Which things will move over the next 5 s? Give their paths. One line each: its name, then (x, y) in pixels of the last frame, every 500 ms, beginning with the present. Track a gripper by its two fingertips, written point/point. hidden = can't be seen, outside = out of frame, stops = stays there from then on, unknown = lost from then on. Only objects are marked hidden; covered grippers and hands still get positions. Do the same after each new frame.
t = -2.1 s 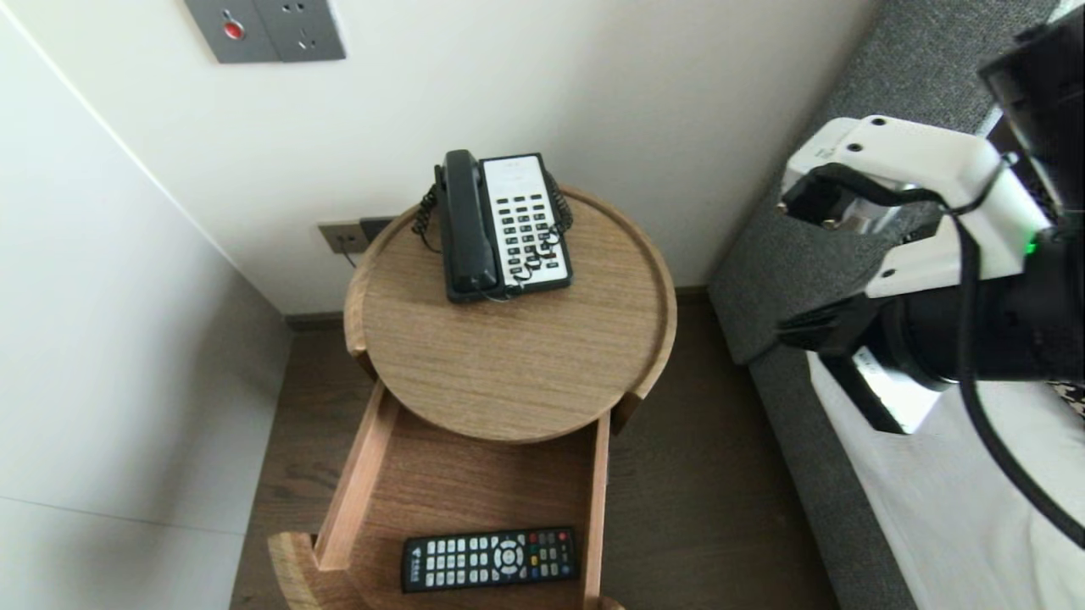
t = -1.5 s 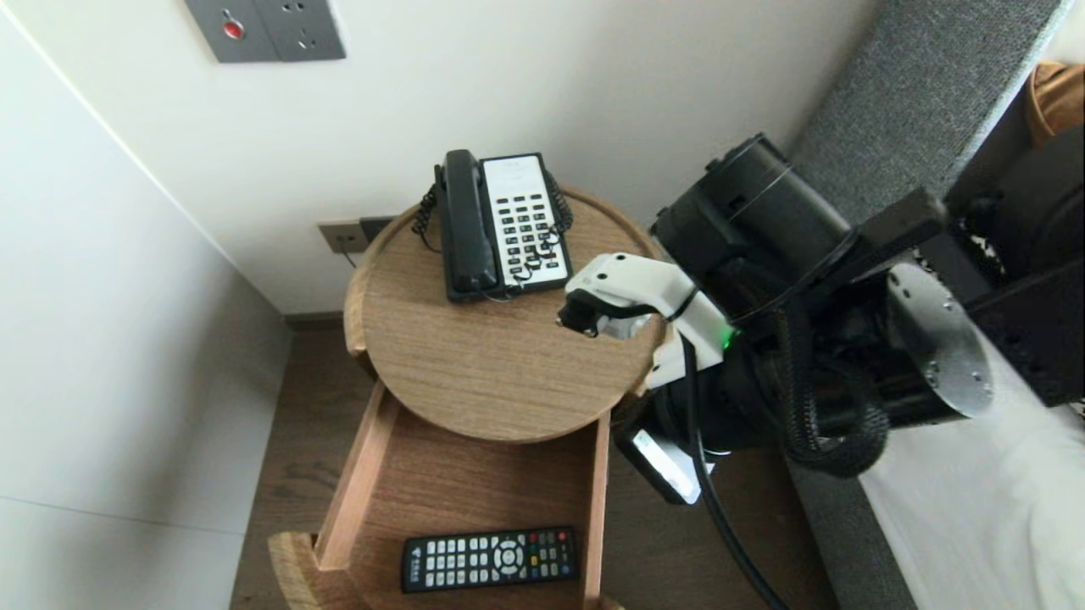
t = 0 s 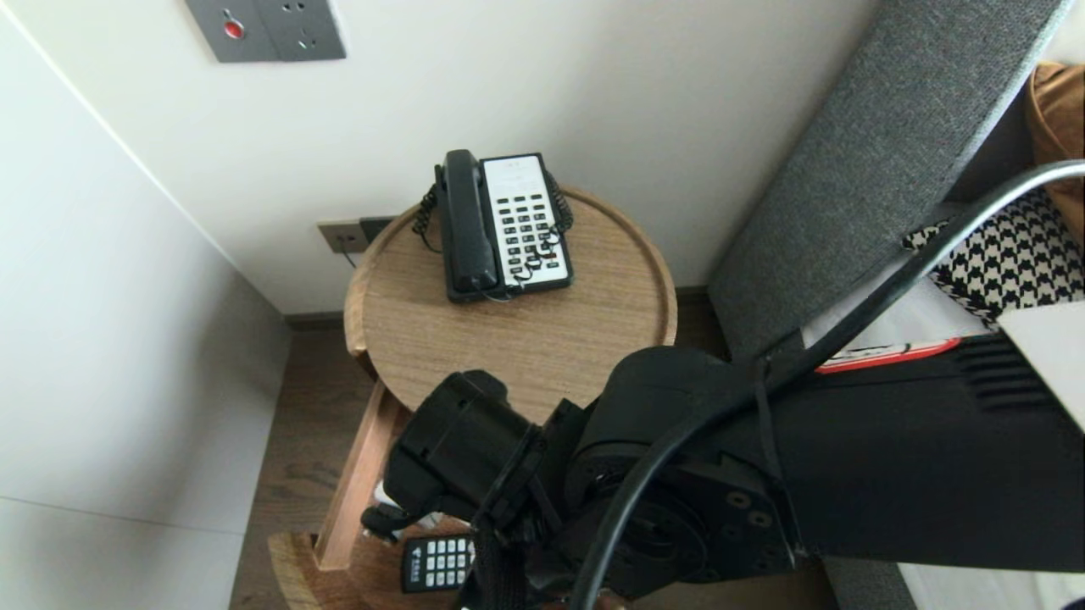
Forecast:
robot's right gripper: (489, 572)/(491, 568) (482, 593)/(484, 589) (471, 588)/(473, 584) outside/(481, 562) outside/(497, 545) outside/(497, 529) outside/(503, 526) outside/(512, 524) (469, 608)/(516, 507) (472, 595)/(518, 494) (475, 594)/(520, 492)

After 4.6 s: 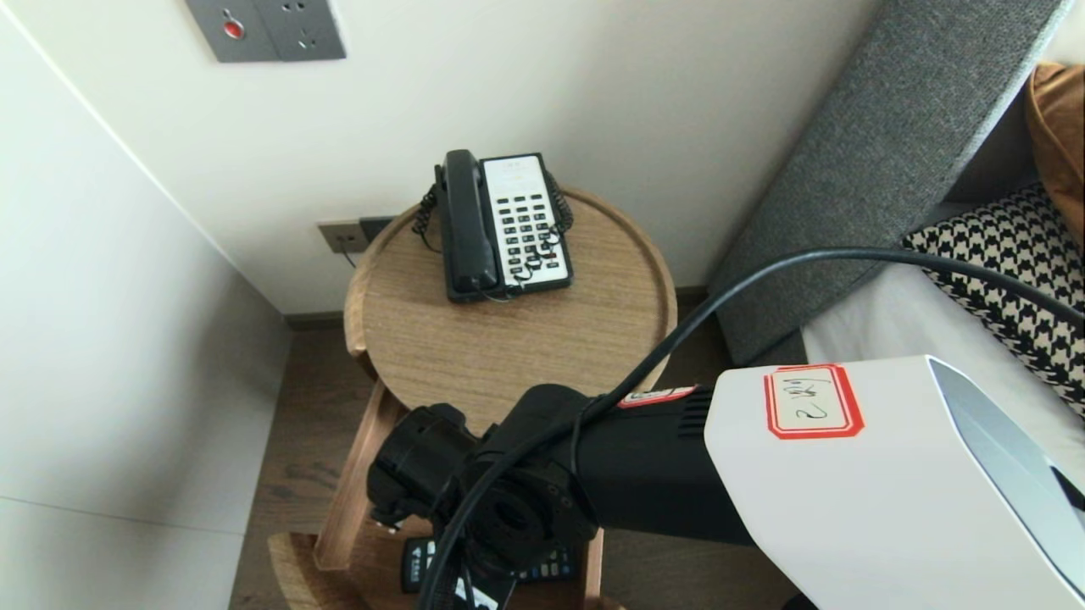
robot's right gripper: (473, 594)/(518, 493) (476, 594)/(520, 492) (473, 593)/(516, 492) (468, 591)/(510, 491) (470, 599)/(509, 500) (470, 599)/(508, 499) (470, 599)/(508, 500) (473, 593)/(511, 496) (472, 592)/(510, 495) (476, 583)/(507, 504) (482, 567)/(502, 518)

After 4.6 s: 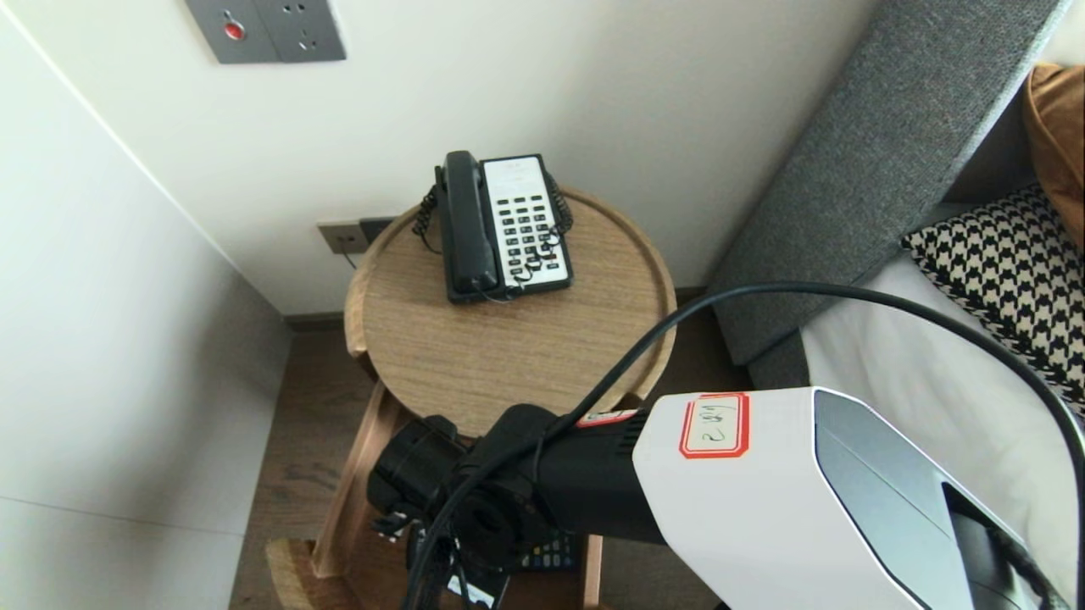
black remote control: (493, 549) (493, 546) (493, 546) (492, 542) (488, 533) (483, 520) (478, 504) (473, 485) (473, 461) (489, 425) (536, 363)
robot's right gripper: (479, 577)/(505, 510) (482, 567)/(501, 518) (485, 565)/(503, 517) (485, 561)/(503, 513) (480, 552)/(499, 503) (475, 537)/(495, 487) (471, 521)/(493, 470) (467, 510)/(490, 459) (469, 489)/(495, 438) (481, 441)/(512, 395) (508, 382)/(544, 344)

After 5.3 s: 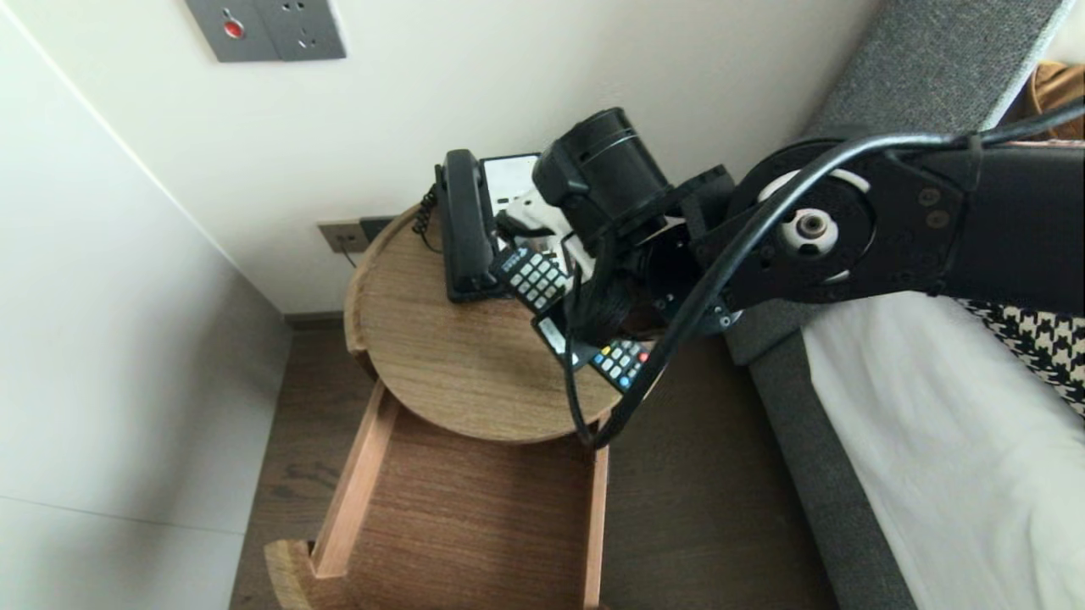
black remote control: (576, 317) (620, 267) (631, 266) (622, 272) (616, 280) (614, 293) (614, 297) (615, 300) stops
robot's right gripper: (550, 330)/(589, 299) (597, 275)/(641, 256) (611, 265)/(657, 258) (591, 268)/(637, 270) (589, 273)/(634, 281) (590, 286)/(632, 295) (595, 291)/(634, 300) (592, 295)/(631, 304) (588, 297)/(628, 304) (588, 299)/(627, 305) (580, 299)/(633, 308)

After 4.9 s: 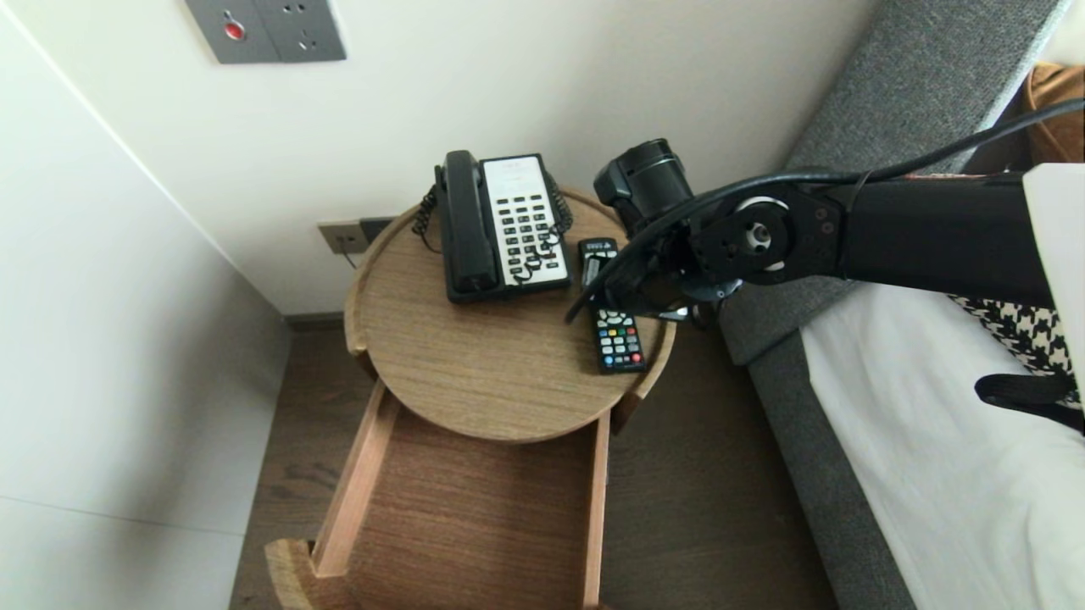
robot's right gripper: (584, 300)/(630, 307) (576, 295)/(640, 305) (594, 265)/(674, 275) (665, 237)/(718, 242) (783, 269)/(787, 270) (791, 422)/(795, 422) (727, 555)/(731, 554) outside outside outside outside

